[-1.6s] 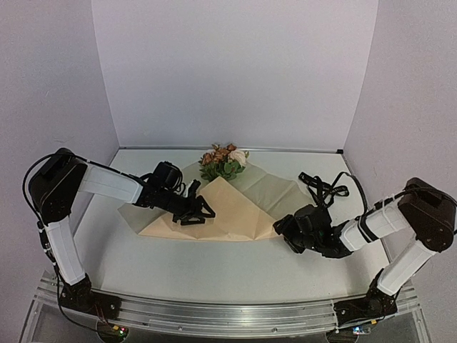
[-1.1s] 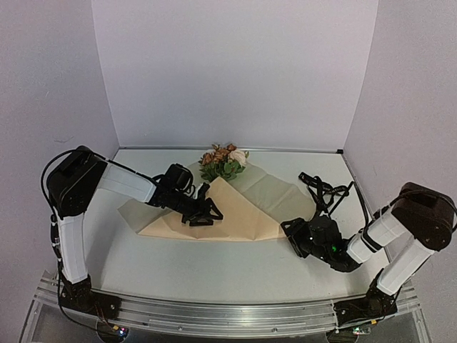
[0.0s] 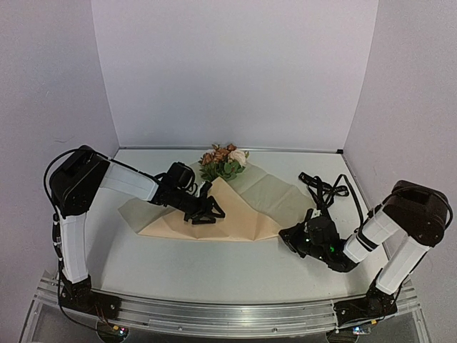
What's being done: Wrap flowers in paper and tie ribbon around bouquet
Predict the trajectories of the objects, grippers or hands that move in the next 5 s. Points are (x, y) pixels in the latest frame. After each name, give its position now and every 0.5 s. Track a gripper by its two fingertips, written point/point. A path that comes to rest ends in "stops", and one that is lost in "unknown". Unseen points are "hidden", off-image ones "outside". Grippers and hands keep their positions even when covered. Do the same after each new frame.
tan and green wrapping paper: (217, 204) (210, 203) (203, 202) stops
left gripper: (225, 216)/(216, 222) (226, 216)/(217, 222) (226, 217)/(218, 222) (214, 221)/(207, 227) (200, 227)/(194, 231) (192, 230)/(187, 234) (193, 226)/(187, 231) (172, 210)/(163, 220) (151, 223)/(141, 234) (145, 229)/(136, 241) (145, 229)/(136, 240)
right gripper: (279, 232)/(281, 235) (262, 224)/(263, 228) (244, 217)/(245, 220) (236, 215)/(236, 219) (226, 213)/(227, 217) (217, 214)/(218, 218) (210, 221)/(212, 224) (206, 222)/(209, 225) (203, 223)/(208, 227) (213, 225)/(219, 229) (227, 227)/(232, 230)

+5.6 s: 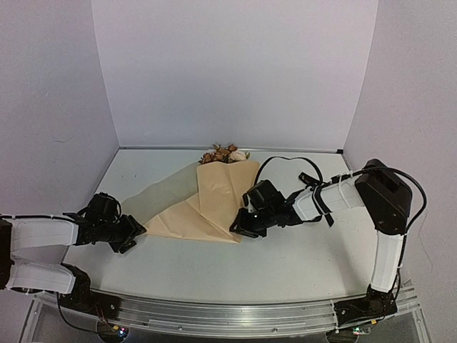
tan and green wrapping paper: (201, 202) (201, 202) (201, 201) (200, 201) (200, 199) (202, 196) (203, 197) (207, 198) (212, 198) (215, 199) (217, 198)
left gripper: (146, 230)/(136, 243) (146, 228)/(137, 239) (146, 227)/(142, 232) (143, 223)/(141, 225) (144, 212)/(143, 214) (151, 202)/(150, 204) (150, 207)/(149, 210) (160, 205)/(158, 207) (176, 205)/(175, 207) (188, 208)/(188, 210) (201, 212)/(200, 214)
right gripper: (229, 229)/(234, 232) (227, 227)/(232, 230) (218, 219)/(223, 222) (208, 222)/(213, 225) (204, 223)/(209, 225) (203, 223)/(208, 225) (198, 218)/(203, 220) (194, 219)/(199, 221) (194, 214)/(199, 216) (204, 216)/(209, 218) (217, 221)/(222, 223)

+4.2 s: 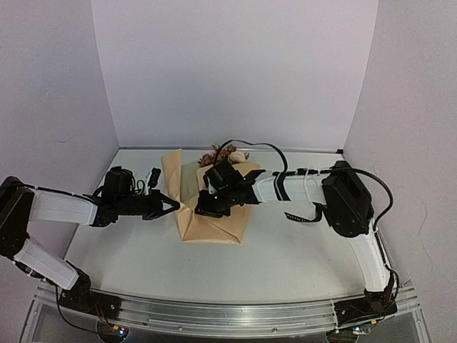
left gripper: (180, 205)/(179, 207) (193, 209)/(192, 211) (206, 213)/(204, 216) (218, 217)/(217, 220) (220, 220)/(218, 223) (221, 223)/(219, 226) (221, 223)/(219, 226) (221, 221)/(219, 224) (220, 206)/(216, 211) (218, 212)/(215, 215) (218, 215)/(216, 218)
right gripper: (195, 212)/(200, 214) (208, 217)/(213, 220) (222, 222)/(226, 225) (235, 228)/(240, 230) (238, 219)/(243, 223) (240, 209)/(246, 216) (239, 206)/(244, 211) (238, 203)/(241, 207) (238, 201)/(240, 204) (241, 205)/(243, 208) (237, 213)/(240, 216)

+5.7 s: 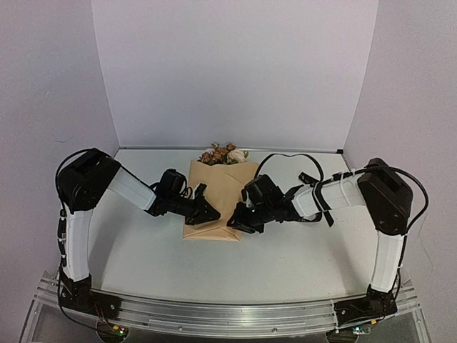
left gripper: (220, 215)/(218, 218) (218, 214)/(216, 217) (210, 230)/(209, 233) (205, 232)/(203, 235) (200, 233)/(198, 236) (194, 234)/(193, 237) (196, 223)/(195, 227) (197, 215)/(196, 218) (200, 211)/(198, 214) (204, 217)/(203, 219) (203, 215)/(202, 218)
right gripper: (227, 224)/(231, 227) (229, 230)/(233, 233) (229, 230)/(233, 233) (228, 229)/(232, 233) (226, 229)/(230, 232) (224, 228)/(229, 232) (224, 228)/(228, 232) (225, 228)/(229, 232) (223, 222)/(229, 227) (218, 209)/(231, 216) (224, 218)/(236, 225)

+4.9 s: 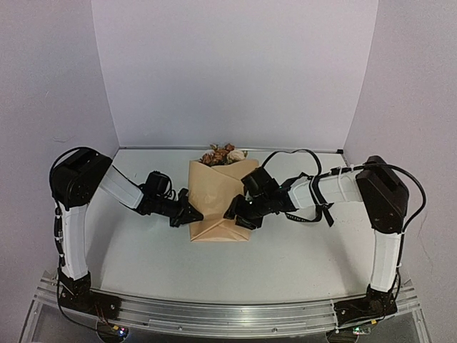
left gripper: (204, 217)/(202, 219) (202, 211)/(201, 214) (201, 205)/(200, 208) (199, 199)/(198, 202) (198, 186)/(197, 189) (196, 173)/(195, 176) (197, 179)/(195, 182) (199, 207)/(197, 209) (201, 223)/(199, 226) (202, 220)/(200, 223) (201, 203)/(199, 206)
right gripper: (224, 217)/(236, 224) (227, 220)/(236, 226) (230, 223)/(237, 227) stops

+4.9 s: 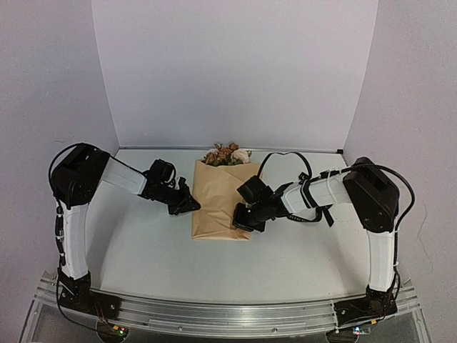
left gripper: (201, 206)/(199, 209) (201, 186)/(200, 189) (198, 170)/(196, 173) (191, 161)/(189, 164) (193, 163)/(191, 167) (211, 178)/(209, 181) (236, 206)/(234, 210) (241, 203)/(238, 207) (241, 196)/(238, 201) (238, 194)/(234, 199) (233, 196)/(229, 201)
right gripper: (233, 224)/(236, 228) (233, 224)/(236, 228) (233, 224)/(236, 228) (234, 218)/(238, 221) (240, 204)/(245, 207) (249, 199)/(253, 201) (256, 200)/(260, 203) (283, 209)/(292, 213) (301, 215)/(313, 220) (306, 217)/(314, 221) (311, 214)/(315, 218)

